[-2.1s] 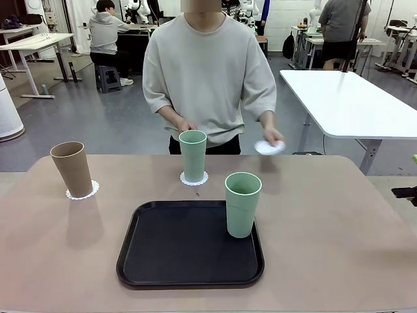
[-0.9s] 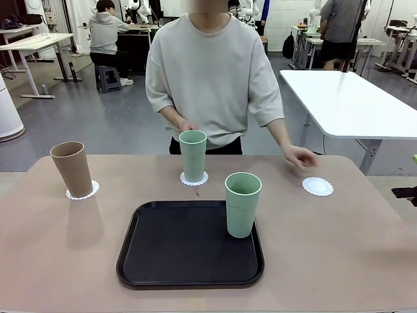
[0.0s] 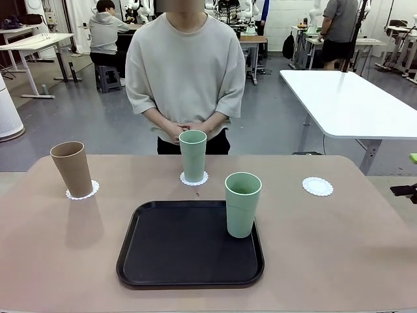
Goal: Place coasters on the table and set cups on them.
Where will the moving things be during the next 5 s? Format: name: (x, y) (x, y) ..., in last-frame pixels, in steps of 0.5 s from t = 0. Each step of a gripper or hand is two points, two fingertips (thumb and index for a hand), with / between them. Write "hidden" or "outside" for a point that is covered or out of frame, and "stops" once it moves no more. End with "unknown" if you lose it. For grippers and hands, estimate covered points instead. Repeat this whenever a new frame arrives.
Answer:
hand on the left: (188, 127)/(187, 138) (188, 127)/(186, 138) (190, 128)/(188, 140) (177, 145)/(176, 156) (166, 156)/(164, 166) outside outside outside outside outside outside
hand on the right: (179, 126)/(184, 135) (178, 125)/(184, 135) (181, 127)/(188, 137) (216, 145)/(217, 156) (238, 156)/(239, 166) outside outside outside outside outside outside
robot's right gripper: (391, 188)/(406, 158) (361, 147)/(355, 124) (363, 174)/(353, 176) (361, 173)/(355, 184) (358, 170)/(352, 181) (309, 166)/(318, 187) (283, 173)/(297, 196) (282, 174)/(296, 197) (283, 173)/(296, 196) (287, 173)/(299, 197) (277, 187)/(287, 208)

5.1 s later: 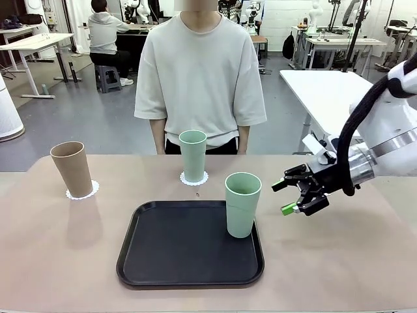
robot's right gripper: (274, 190)/(284, 210) (268, 192)/(277, 210) (268, 191)/(277, 210) (269, 192)/(279, 212) (275, 194)/(286, 214) (260, 195)/(269, 218) (257, 195)/(266, 218) (252, 196)/(262, 219) (249, 193)/(258, 216) (243, 194)/(253, 216) (238, 196)/(248, 218)

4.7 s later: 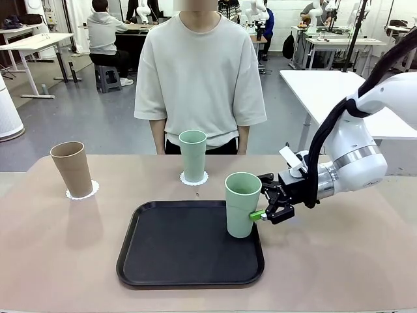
light green cup: (242, 204) (242, 204) (241, 204) (241, 204) (253, 182) (270, 154) (282, 132) (292, 128) (327, 118) (349, 115) (351, 117)
robot's right gripper: (241, 194)/(251, 216) (236, 197)/(246, 219) (232, 201)/(240, 217) (230, 202)/(237, 215) (234, 192)/(243, 209) (259, 147)/(268, 159) (271, 130)/(280, 143) (271, 130)/(280, 143) (321, 115)/(327, 124) (338, 114)/(344, 123) (338, 116)/(344, 125)

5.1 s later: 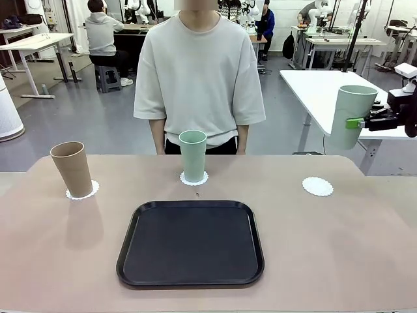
light green cup: (351, 117) (341, 126) (334, 139) (328, 151) (326, 156) (326, 157) (326, 158) (327, 160) (327, 160) (325, 161) (323, 164)
robot's right gripper: (338, 116)/(344, 125) (328, 124)/(335, 135) (322, 138)/(329, 149) (316, 149)/(324, 160) (314, 154)/(322, 165) (314, 155)/(322, 166) (315, 157)/(323, 167) (316, 157)/(324, 168) (315, 157)/(324, 168) (313, 157)/(321, 169) (312, 162)/(320, 174)

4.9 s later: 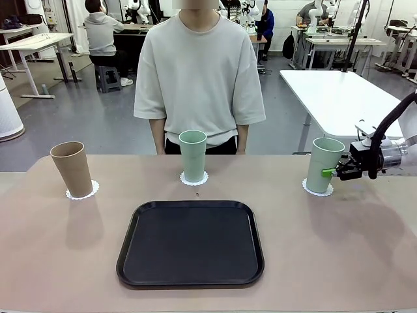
robot's right gripper: (312, 161)/(320, 174) (312, 162)/(321, 174) (313, 162)/(322, 174) (313, 162)/(322, 175) (314, 162)/(324, 176) (314, 164)/(325, 178) (315, 164)/(326, 178) (318, 167)/(329, 180) (326, 170)/(336, 182) (356, 169)/(368, 183) (371, 150)/(381, 164)

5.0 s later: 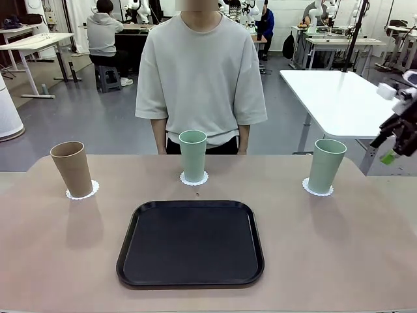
robot's right gripper: (371, 150)/(381, 164) (360, 135)/(359, 146) (387, 135)/(378, 146) (387, 133)/(379, 143) (387, 133)/(379, 143) (386, 136)/(377, 143) (412, 156)/(402, 141) outside outside outside outside

